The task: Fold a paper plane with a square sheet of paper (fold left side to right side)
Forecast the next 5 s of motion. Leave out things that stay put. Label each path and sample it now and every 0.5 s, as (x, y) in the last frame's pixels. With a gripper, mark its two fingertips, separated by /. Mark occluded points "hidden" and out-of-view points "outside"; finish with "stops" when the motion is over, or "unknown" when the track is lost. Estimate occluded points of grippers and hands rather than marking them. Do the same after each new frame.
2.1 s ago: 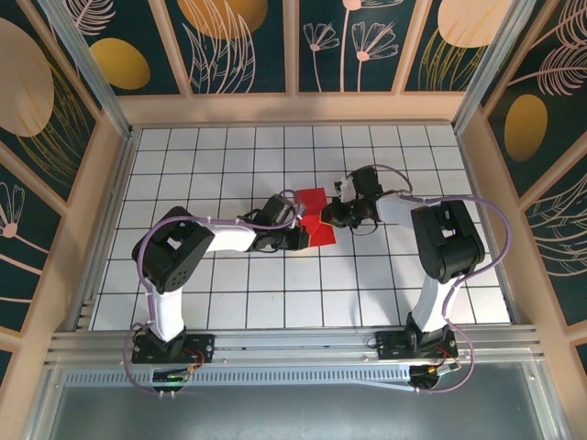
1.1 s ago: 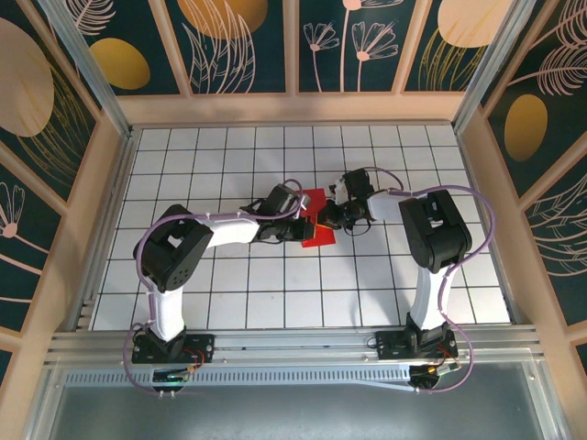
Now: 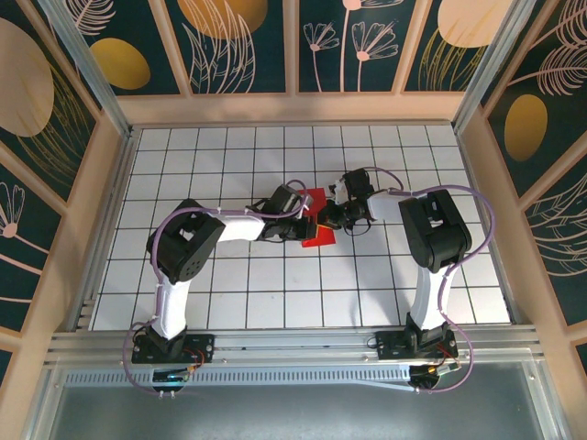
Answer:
robot's left gripper: (315, 234)/(315, 234) (311, 240)/(311, 240) (307, 245)/(307, 245) (305, 249)/(305, 249) (297, 244)/(297, 244) (285, 219)/(295, 217) (297, 212)/(307, 211) (300, 221)/(307, 220) (301, 218)/(301, 218) (295, 217)/(295, 217) (293, 218)/(293, 218)
robot's right gripper: (317, 224)/(318, 224) (317, 224)/(317, 224) (317, 224)/(317, 224) (317, 224)/(317, 224) (317, 223)/(317, 224) (316, 199)/(324, 202) (329, 199)/(342, 207) (329, 199)/(342, 206) (328, 201)/(338, 207) (318, 208)/(328, 214) (309, 204)/(319, 209)

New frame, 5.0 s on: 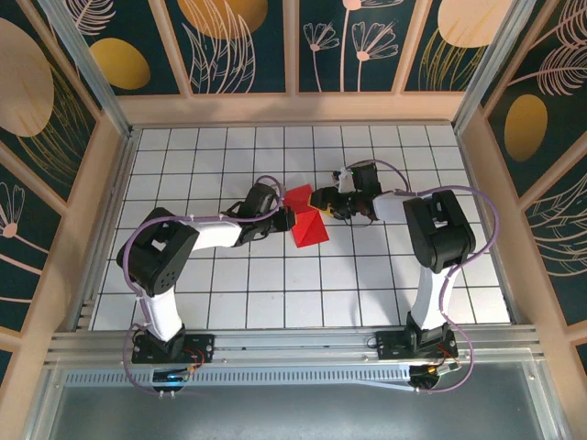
red paper sheet: (304, 215) (305, 213) (307, 210) (313, 189) (325, 134) (325, 137) (317, 142) (316, 145) (311, 149) (295, 172) (279, 199)
robot's left gripper: (293, 218)/(293, 218) (293, 217)/(293, 217) (289, 218)/(294, 217) (266, 190)/(289, 186) (267, 169)/(286, 171) (296, 164)/(307, 165) (308, 162)/(313, 161) (310, 161)/(311, 161) (305, 163)/(305, 163) (283, 180)/(283, 180) (273, 216)/(273, 216)
robot's right gripper: (309, 204)/(319, 209) (305, 207)/(312, 212) (307, 210)/(309, 211) (316, 185)/(316, 185) (340, 135)/(340, 135) (338, 140)/(338, 140) (331, 144)/(331, 144) (329, 146)/(329, 146) (335, 144)/(342, 146) (371, 152)/(399, 158) (385, 165)/(419, 173)

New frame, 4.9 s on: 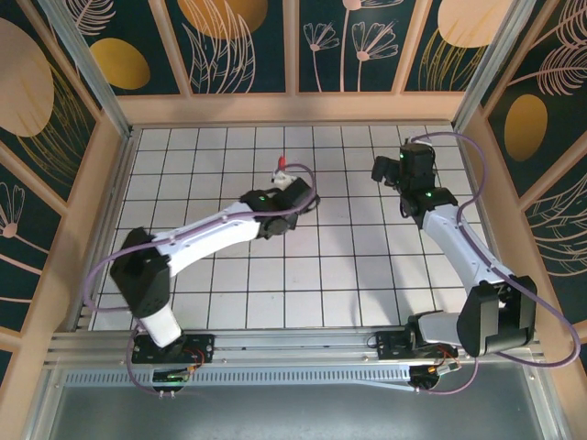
red paper sheet: (280, 195) (275, 214) (287, 220) (295, 218) (296, 217) stops
robot's left gripper: (275, 206)/(275, 206) (270, 225)/(270, 225) (293, 228)/(295, 228) (305, 219)/(319, 218) (299, 197)/(315, 193) (264, 196)/(279, 188) (262, 198)/(276, 190) (262, 200)/(277, 192) (271, 212)/(280, 208) (277, 221)/(284, 217) (280, 220)/(289, 216)
robot's right gripper: (383, 164)/(417, 172) (388, 164)/(422, 173) (390, 165)/(423, 174) (385, 167)/(418, 176) (366, 173)/(386, 178) (326, 204)/(328, 205) (313, 222)/(313, 222) stops

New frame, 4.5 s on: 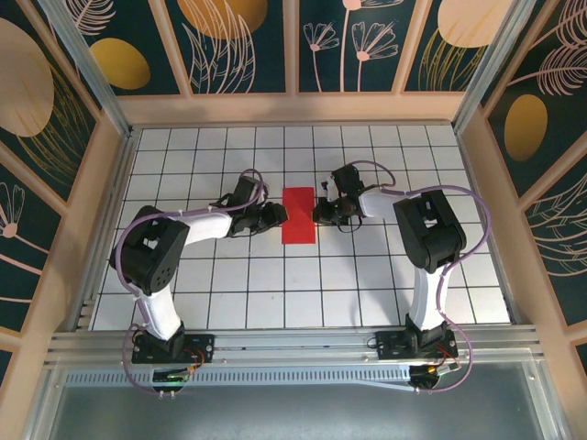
robot's left gripper: (278, 220)/(285, 217) (280, 220)/(289, 216) (283, 221)/(292, 218) (286, 217)/(297, 213) (286, 213)/(295, 209) (289, 212)/(289, 212) (291, 213)/(291, 213) (292, 214)/(292, 214) (292, 214)/(292, 214) (292, 215)/(292, 215) (278, 212)/(286, 208)
robot's right gripper: (314, 221)/(314, 221) (314, 221)/(314, 221) (314, 221)/(314, 221) (314, 221)/(314, 221) (314, 221)/(314, 221) (311, 218)/(316, 219) (315, 214)/(328, 211) (292, 255)/(307, 241) (291, 246)/(304, 233) (295, 239)/(297, 237) (299, 237)/(299, 237)

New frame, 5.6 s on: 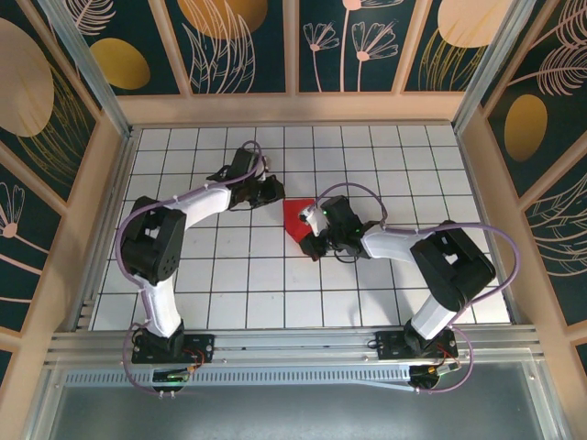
robot's left gripper: (281, 195)/(283, 194) (295, 211)/(295, 211) stops
robot's right gripper: (300, 245)/(300, 245) (298, 247)/(298, 247) (300, 245)/(300, 245) (304, 241)/(304, 241) (307, 236)/(307, 236) (309, 237)/(309, 237) (310, 236)/(310, 236) (312, 232)/(313, 232) (310, 234)/(310, 234) stops

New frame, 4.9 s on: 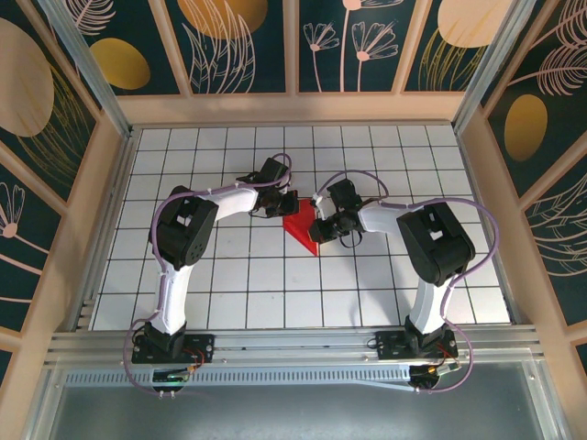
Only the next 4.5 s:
robot's left gripper: (294, 210)/(294, 210) (285, 198)/(286, 198) (291, 212)/(291, 212) (298, 228)/(298, 228) (297, 230)/(297, 230) stops
robot's right gripper: (311, 237)/(311, 237) (310, 237)/(311, 237) (310, 236)/(310, 236) (310, 236)/(310, 236) (309, 236)/(309, 236) (309, 236)/(309, 236) (308, 236)/(310, 235) (311, 228)/(319, 226) (312, 240)/(312, 240) (312, 245)/(312, 245)

